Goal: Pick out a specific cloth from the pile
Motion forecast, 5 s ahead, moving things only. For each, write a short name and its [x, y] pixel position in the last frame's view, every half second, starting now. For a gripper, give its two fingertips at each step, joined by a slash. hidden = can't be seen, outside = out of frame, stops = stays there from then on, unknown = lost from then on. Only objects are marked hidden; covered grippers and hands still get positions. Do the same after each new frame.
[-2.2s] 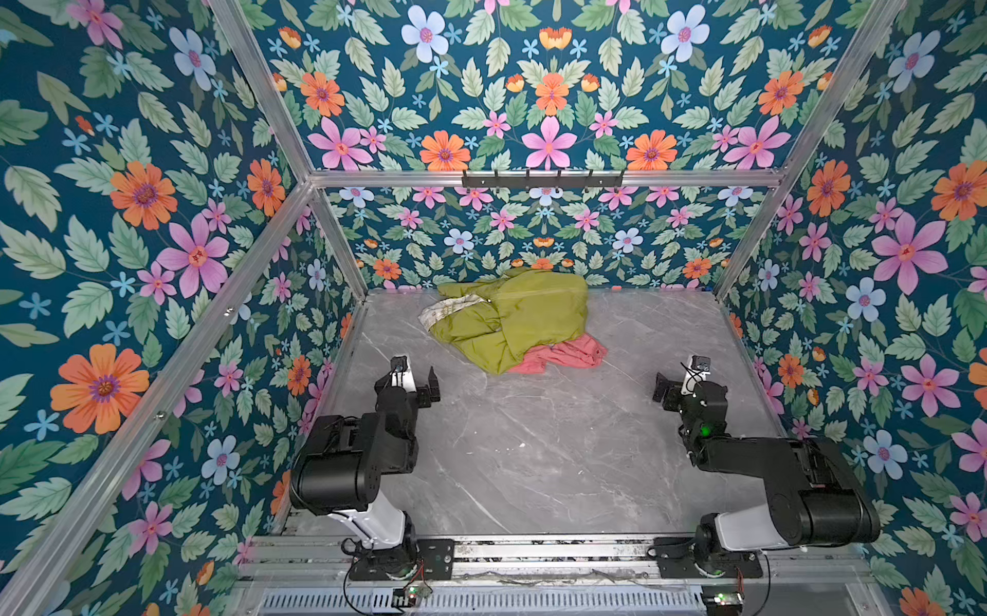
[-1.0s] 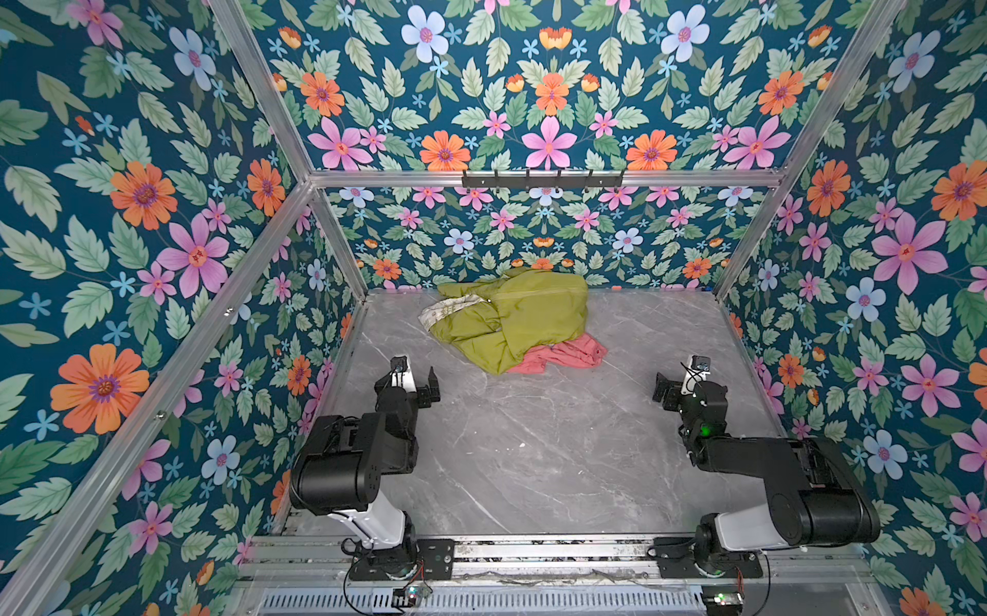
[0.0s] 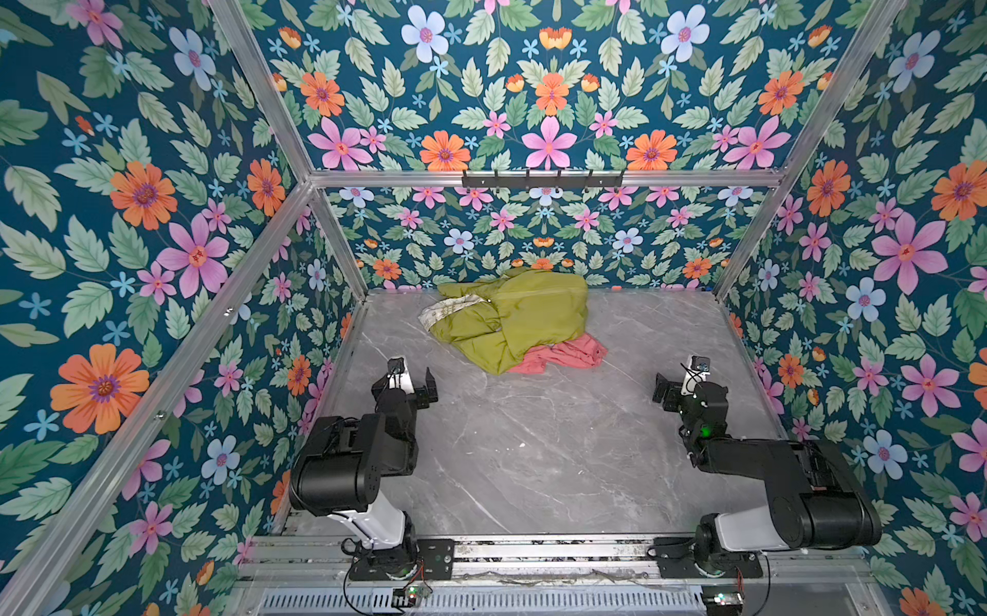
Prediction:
robot's left gripper: [387, 374]/[425, 370] [366, 355]/[405, 343] [391, 350]/[428, 340] [446, 349]/[479, 344] [471, 352]/[503, 349] stops
robot's right gripper: [659, 375]/[695, 378] [664, 353]/[702, 359] [636, 352]/[668, 362] [611, 356]/[639, 366] [596, 347]/[615, 354] [596, 348]/[604, 351] [596, 351]/[597, 351] [596, 347]/[596, 348] [593, 340]/[594, 340] [591, 326]/[591, 326] [584, 310]/[584, 310]

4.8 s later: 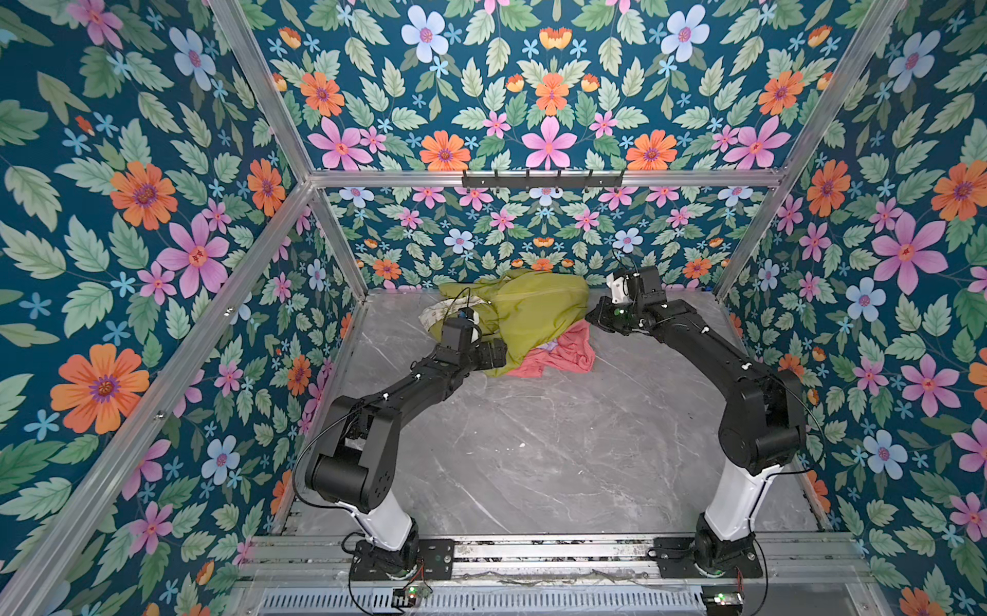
pink cloth: [555, 351] [552, 348] [547, 347] [544, 346] [544, 346] [544, 346] [544, 346] [544, 346] [540, 347] [534, 348] [530, 350]
robot's left gripper: [474, 350]/[506, 346] [474, 347]/[506, 343] [472, 348]/[504, 344] [487, 350]/[518, 355] [524, 352]/[547, 365] [531, 350]/[547, 360] [528, 355]/[543, 365] [532, 350]/[533, 351] [524, 333]/[524, 333] [519, 313]/[519, 313] [517, 305]/[517, 306]
robot's right gripper: [586, 316]/[587, 316] [580, 301]/[580, 301] [577, 289]/[578, 289] stops

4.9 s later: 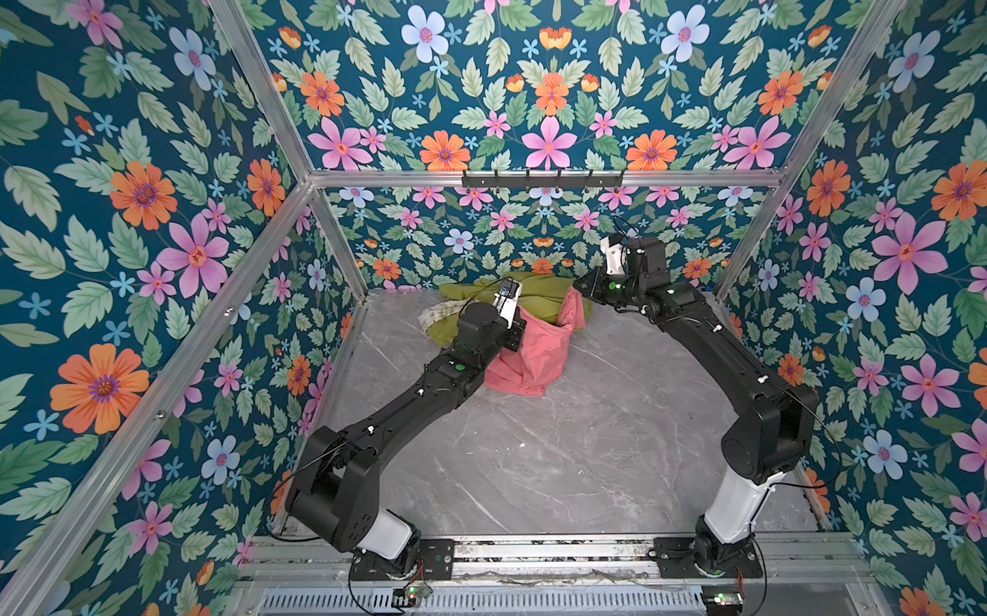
pink cloth: [531, 350] [526, 353] [524, 353] [525, 352] [527, 351] [530, 352] [533, 353] [535, 350] [539, 348] [544, 347] [556, 347]
robot's left gripper: [518, 307]/[518, 307] [515, 299]/[515, 300] [512, 292]/[512, 292] [512, 284]/[512, 284] [510, 285]/[511, 285] [513, 286]/[513, 286] [517, 282]/[517, 282] [514, 275]/[514, 275] [511, 268]/[512, 268] [514, 263]/[515, 263] [529, 266]/[529, 266]
robot's right gripper: [574, 282]/[575, 282] [574, 283]/[575, 283] [576, 281]/[576, 282] [579, 279]/[579, 279] [584, 276]/[584, 276] [587, 271]/[588, 271] [601, 273]/[601, 273] [605, 268]/[605, 268] [611, 259]/[611, 259] [619, 251]/[620, 251] [639, 250]/[640, 250]

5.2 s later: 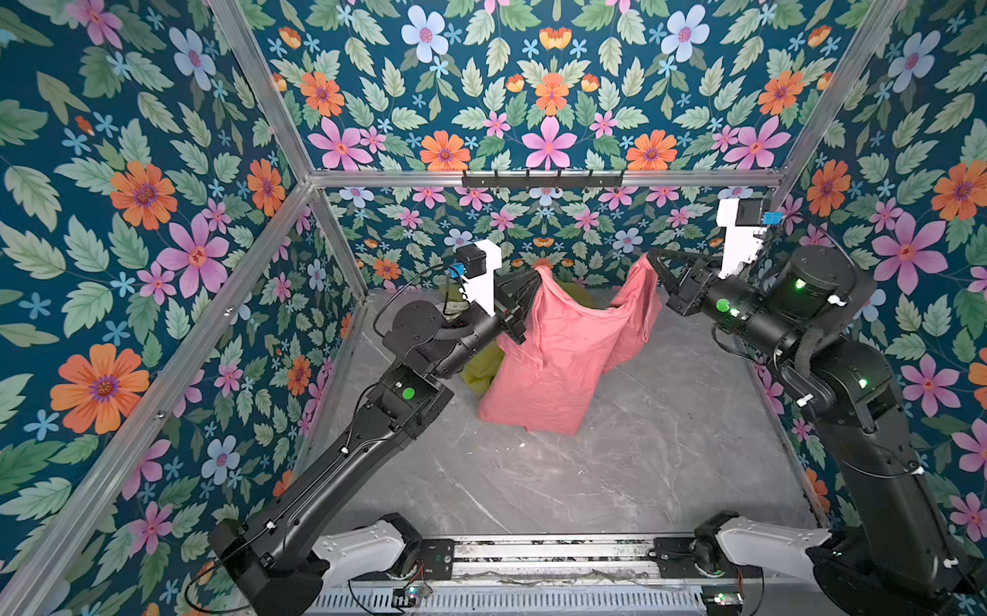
pink cloth: [563, 348] [589, 365] [592, 409] [583, 433] [574, 445] [571, 453] stops
robot's left gripper: [543, 270]/[544, 270] [574, 275]/[574, 275] [578, 327]/[578, 328] [564, 356]/[564, 357] [548, 375]/[548, 375] [546, 391]/[546, 391] [548, 403]/[548, 403] [538, 420]/[538, 420] [522, 439]/[522, 439] [514, 450]/[514, 450] [492, 412]/[530, 423]
robot's right gripper: [651, 252]/[651, 252] [679, 250]/[679, 250] [669, 309]/[670, 309] [653, 355]/[653, 355] [634, 388]/[634, 388] [625, 409]/[625, 409] [624, 430]/[624, 430] [634, 439]/[635, 439] [636, 441]/[637, 441] [633, 440]/[636, 442] [630, 409]/[665, 417]

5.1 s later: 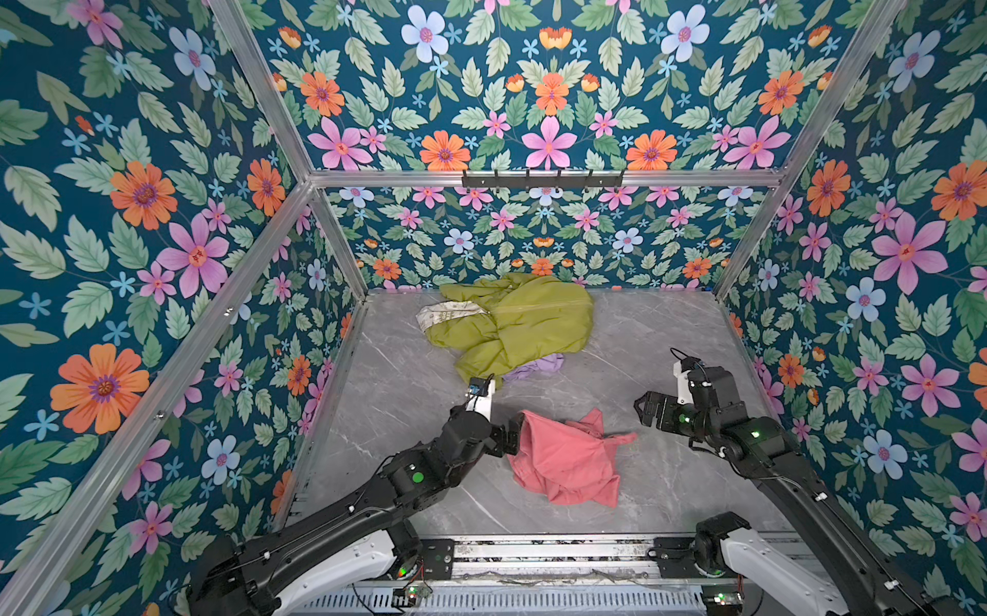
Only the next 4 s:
robot's left gripper: [482, 407]/[522, 416] [451, 400]/[494, 409] [520, 438]/[546, 461] [560, 454]/[577, 469] [555, 462]/[573, 478] [519, 415]/[549, 437] [390, 394]/[428, 388] [388, 383]/[425, 378] [388, 375]/[425, 370]
robot's right gripper: [636, 405]/[672, 412] [648, 385]/[688, 389] [638, 384]/[674, 387] [640, 388]/[676, 392] [640, 388]/[676, 391] [642, 384]/[681, 386] [643, 394]/[681, 389] [660, 379]/[698, 382] [659, 374]/[696, 377]

